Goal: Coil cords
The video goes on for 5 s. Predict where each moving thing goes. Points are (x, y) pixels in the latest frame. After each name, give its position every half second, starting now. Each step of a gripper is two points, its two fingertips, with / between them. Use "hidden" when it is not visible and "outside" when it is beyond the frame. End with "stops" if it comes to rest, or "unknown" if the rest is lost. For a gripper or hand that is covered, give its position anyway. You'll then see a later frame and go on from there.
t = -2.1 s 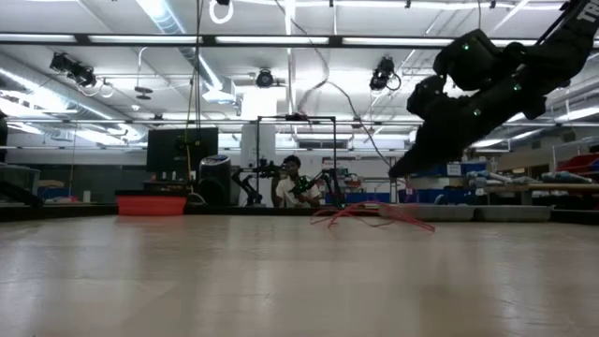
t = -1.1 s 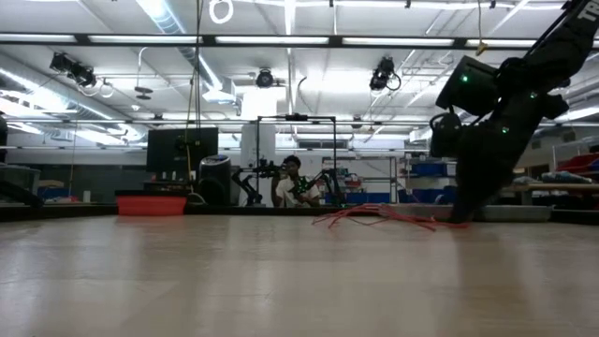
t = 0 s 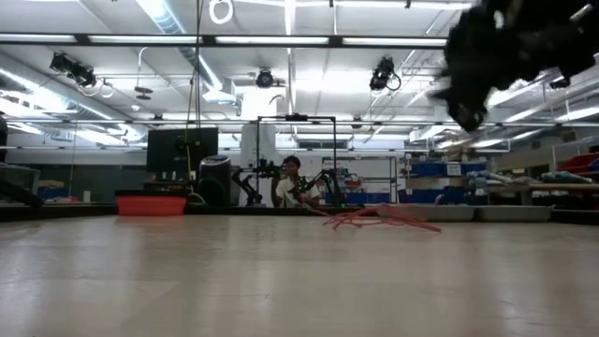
red cord: (358, 205) (351, 197) (347, 192) (348, 191) (348, 192) (348, 192) (347, 192) (347, 194) (347, 195) stops
black spool: hidden hidden (301, 0) (305, 0) (304, 0) (304, 0) (304, 1) (303, 4) (302, 10) (300, 16) (294, 37)
robot's left gripper: outside outside outside outside outside outside outside outside outside (306, 3)/(307, 3) (289, 55)/(289, 54)
robot's right gripper: (434, 81)/(428, 98) (374, 42)/(374, 52) (332, 65)/(332, 73) (315, 67)/(313, 75) (303, 63)/(298, 72) (293, 55)/(290, 64) (288, 47)/(288, 55) (287, 51)/(287, 59) (287, 53)/(287, 61) (290, 86)/(290, 87) (300, 114)/(300, 114)

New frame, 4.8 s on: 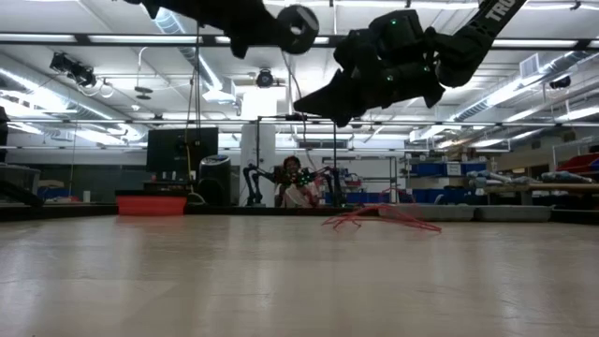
red cord: (347, 198) (347, 199) (348, 201) (348, 203) (353, 199) (360, 189) (356, 181) (356, 179) (357, 174) stops
black spool: (297, 29) (290, 50) (285, 59) (276, 75) (268, 86) (273, 83) (292, 71) (305, 45) (316, 22) (323, 10) (328, 7)
robot's left gripper: (296, 37)/(296, 37) (287, 59)/(287, 59) (282, 66)/(282, 66) (273, 79)/(273, 78) (257, 95)/(257, 95) (264, 86)/(264, 86) (277, 76)/(277, 76) (294, 48)/(294, 48) (306, 21)/(306, 21) (311, 8)/(311, 8) (320, 3)/(320, 2)
robot's right gripper: (297, 107)/(297, 107) (304, 113)/(303, 113) (308, 123)/(308, 123) (314, 134)/(314, 134) (324, 125)/(324, 125) (324, 76)/(324, 76) (315, 37)/(315, 37) (313, 31)/(313, 31) (309, 20)/(309, 20) stops

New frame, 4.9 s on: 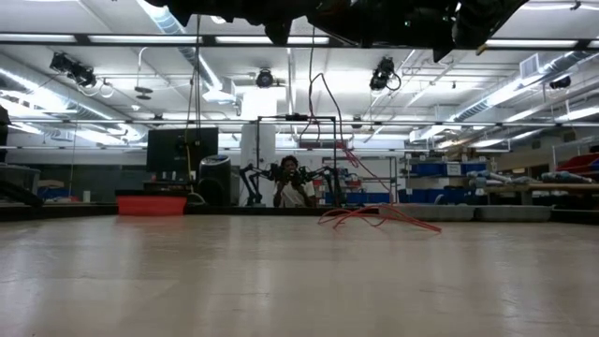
red cord: (357, 172) (357, 172) (352, 171) (355, 175) (352, 175) (350, 175) (351, 174) (352, 173) (360, 177) (374, 185) (397, 190)
black spool: (328, 7) (328, 7) (326, 2) (327, 2) (325, 6) (323, 9) (322, 6) (320, 3) stops
robot's left gripper: (319, 1)/(319, 1) (322, 3)/(322, 3) (325, 6)/(325, 5) (325, 4)/(325, 4) (323, 19)/(323, 19) (322, 21)/(322, 21) (322, 18)/(322, 18) (323, 5)/(323, 5) outside stops
robot's right gripper: (310, 21)/(310, 21) (310, 22)/(310, 23) (321, 59)/(319, 60) (328, 76)/(326, 78) (328, 77)/(326, 84) (324, 79)/(324, 87) (322, 86)/(324, 91) (325, 93)/(326, 95) (342, 136)/(342, 136) (397, 191)/(397, 191) (468, 216)/(468, 216)

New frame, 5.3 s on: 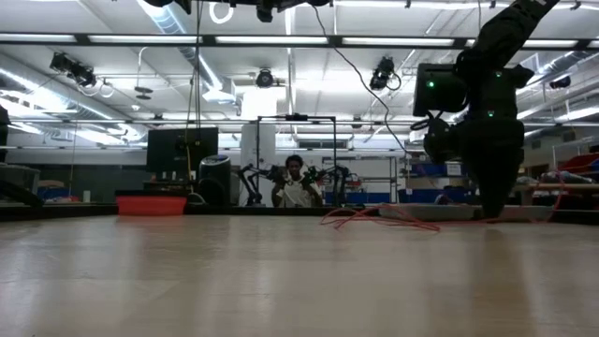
red cord: (414, 193) (401, 193) (388, 194) (386, 194) (384, 195) (384, 194) (384, 194) (389, 193) (395, 192) (398, 187) (390, 183)
black spool: (317, 0) (317, 0) (317, 1) (319, 2) (322, 3) (322, 3) (320, 2) (318, 19) (315, 40) (303, 73) (300, 81)
robot's left gripper: outside outside outside (323, 3)/(323, 3) (324, 9)/(324, 9) (324, 10)/(324, 10) (324, 6)/(324, 6) (324, 7)/(324, 7) (315, 49)/(315, 48) (299, 82)/(299, 82) (287, 99)/(287, 98)
robot's right gripper: (491, 219)/(491, 219) (451, 189)/(452, 192) (355, 113)/(356, 117) (338, 102)/(339, 104) (327, 97)/(327, 100) (326, 99)/(327, 101) (326, 99)/(326, 101) (327, 103)/(327, 103) (356, 96)/(356, 96) (357, 61)/(357, 61) (350, 24)/(350, 24)

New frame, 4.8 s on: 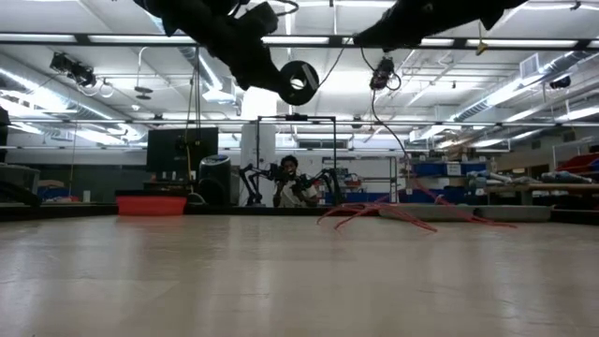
red cord: (395, 183) (384, 182) (381, 181) (376, 183) (372, 184) (368, 182) stops
black spool: (297, 83) (305, 79) (312, 94) (308, 61) (314, 36) (325, 16) (332, 15) (336, 25) (338, 31) (342, 22) (343, 17)
robot's left gripper: (292, 93)/(292, 93) (297, 86)/(297, 86) (301, 101)/(301, 101) (291, 65)/(291, 65) (294, 17)/(294, 17) (306, 2)/(306, 2) (313, 8)/(313, 8) (330, 42)/(330, 42) (336, 53)/(336, 53) (339, 42)/(339, 42) (341, 36)/(341, 36)
robot's right gripper: (356, 40)/(356, 40) (329, 41)/(329, 41) (338, 21)/(338, 21) (318, 33)/(318, 33) (305, 24)/(305, 24) (303, 10)/(303, 10) (305, 21)/(304, 22) (314, 60)/(312, 62) (312, 67)/(310, 69) (314, 68)/(313, 68) (313, 63)/(313, 63)

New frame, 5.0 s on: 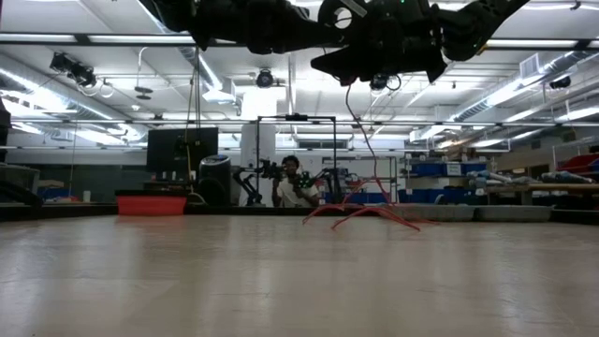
black spool: (343, 17) (345, 11) (347, 5) (348, 2) (346, 4) (343, 7) (341, 14) (338, 38) (336, 45) stops
robot's left gripper: (341, 36)/(341, 36) (345, 14)/(345, 14) (345, 16)/(345, 16) (345, 15)/(345, 15) (345, 20)/(345, 20) (343, 26)/(343, 26) (341, 25)/(341, 25) (335, 53)/(335, 53) (332, 60)/(332, 60) stops
robot's right gripper: (313, 63)/(313, 63) (314, 58)/(314, 58) (314, 59)/(314, 59) (314, 64)/(314, 64) (318, 77)/(317, 78) (337, 96)/(335, 99) (366, 94)/(364, 98) (374, 82)/(372, 85) (401, 123)/(399, 127) (390, 114)/(384, 122) (372, 87)/(365, 97)

